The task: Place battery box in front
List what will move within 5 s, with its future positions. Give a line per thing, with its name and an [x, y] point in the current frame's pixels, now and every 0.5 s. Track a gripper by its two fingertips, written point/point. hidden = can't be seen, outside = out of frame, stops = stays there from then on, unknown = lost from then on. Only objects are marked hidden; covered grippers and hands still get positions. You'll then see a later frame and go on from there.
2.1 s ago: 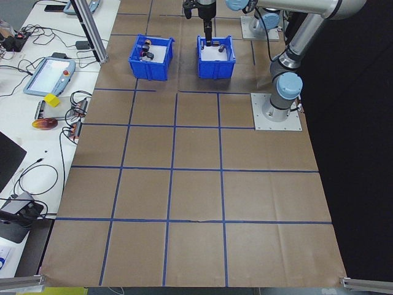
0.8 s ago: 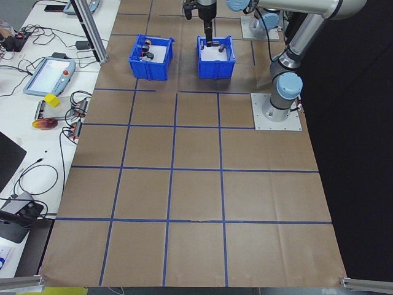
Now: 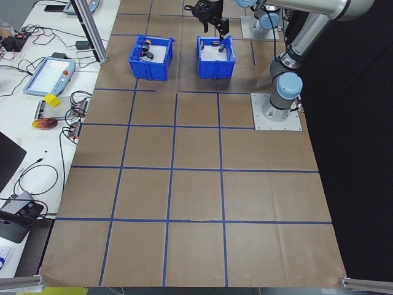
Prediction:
blue bin with red and yellow buttons: [151, 58] [151, 58] [151, 58] [151, 58] [151, 58] [151, 58] [151, 58] [151, 58] [149, 53] [146, 48] [143, 39]
left gripper: outside outside outside [157, 25]/[174, 26] [158, 34]/[175, 36] [159, 44]/[176, 45] [160, 50]/[175, 51] [160, 55]/[174, 55] [160, 48]/[171, 48] [161, 42]/[167, 42] [159, 31]/[163, 32]
right gripper: [221, 41]/[206, 33] [228, 43]/[212, 37] [236, 44]/[218, 41] [239, 47]/[222, 45] [239, 49]/[222, 47] [238, 51]/[223, 50] [237, 53]/[225, 52] [235, 55]/[229, 55] stops

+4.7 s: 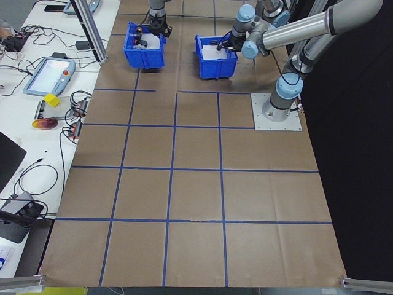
blue bin with red and yellow buttons: [145, 46] [141, 31] [138, 17] [143, 8] [159, 5] [174, 2] [183, 1] [184, 2] [185, 3] [187, 6] [189, 9]
blue bin with dark parts: [216, 57] [212, 60] [207, 63] [197, 62] [179, 58] [161, 54] [151, 53] stops
left gripper: [161, 39]/[165, 39] [157, 24]/[161, 25] [153, 9]/[157, 10] [151, 2]/[155, 2] outside outside outside outside outside outside [203, 2]/[207, 2]
right gripper: [234, 53]/[230, 53] [231, 56]/[226, 56] [228, 59]/[223, 59] [217, 59]/[213, 59] [199, 56]/[195, 55] [181, 53]/[176, 52] [170, 51]/[165, 51] [169, 52]/[165, 52] [170, 52]/[164, 51] [177, 51]/[167, 47] [184, 49]/[170, 43]

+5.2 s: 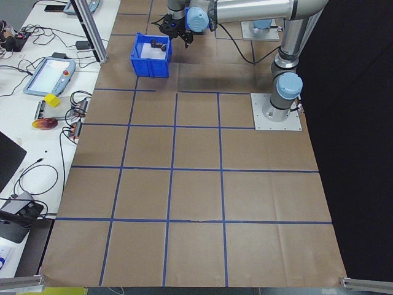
blue bin with red and yellow buttons: [190, 10] [198, 18] [203, 26] [207, 35] [210, 44] [211, 49] [212, 51] stops
left gripper: [203, 2]/[207, 2] [212, 10]/[216, 10] [218, 19]/[221, 19] [221, 28]/[225, 28] [224, 37]/[228, 37] [224, 42]/[232, 42] [221, 37]/[230, 37] [216, 28]/[226, 28] [212, 20]/[223, 20] outside outside
right gripper: [186, 48]/[171, 41] [193, 47]/[183, 39] [198, 45]/[192, 37] [204, 42]/[201, 35] [208, 39]/[208, 33] stops

